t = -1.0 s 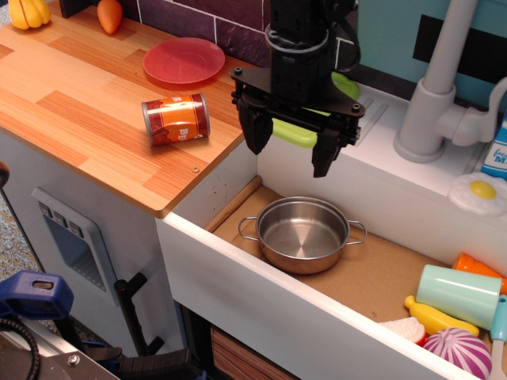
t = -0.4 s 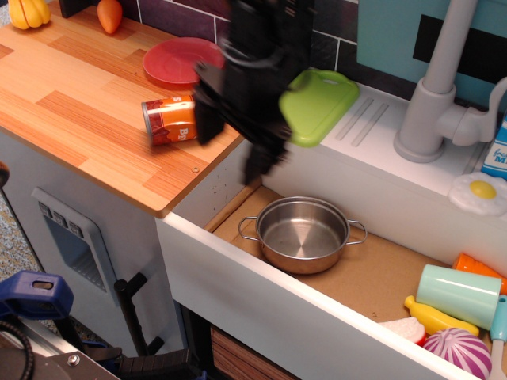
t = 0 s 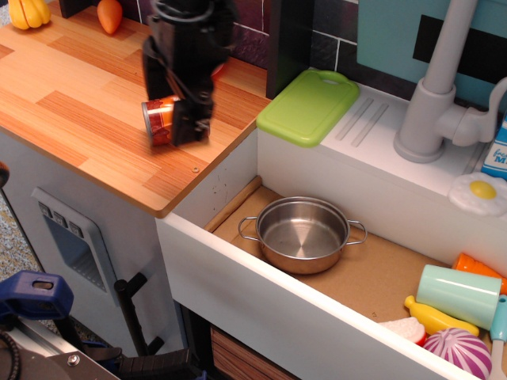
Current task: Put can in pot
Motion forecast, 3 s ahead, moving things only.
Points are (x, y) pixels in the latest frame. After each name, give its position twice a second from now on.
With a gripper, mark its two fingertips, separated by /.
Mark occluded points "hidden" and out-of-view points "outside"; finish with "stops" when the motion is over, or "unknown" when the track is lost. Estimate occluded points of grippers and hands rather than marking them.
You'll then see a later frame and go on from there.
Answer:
orange and red can: (176, 120) (176, 120) (177, 120) (213, 111) (250, 101) (277, 160) (305, 219)
black robot gripper: (157, 106)/(184, 146) (165, 95)/(183, 132) (168, 105)/(183, 139) (206, 104)/(219, 138) (244, 103)/(256, 136) (272, 145)/(288, 179) (300, 188)/(321, 222)

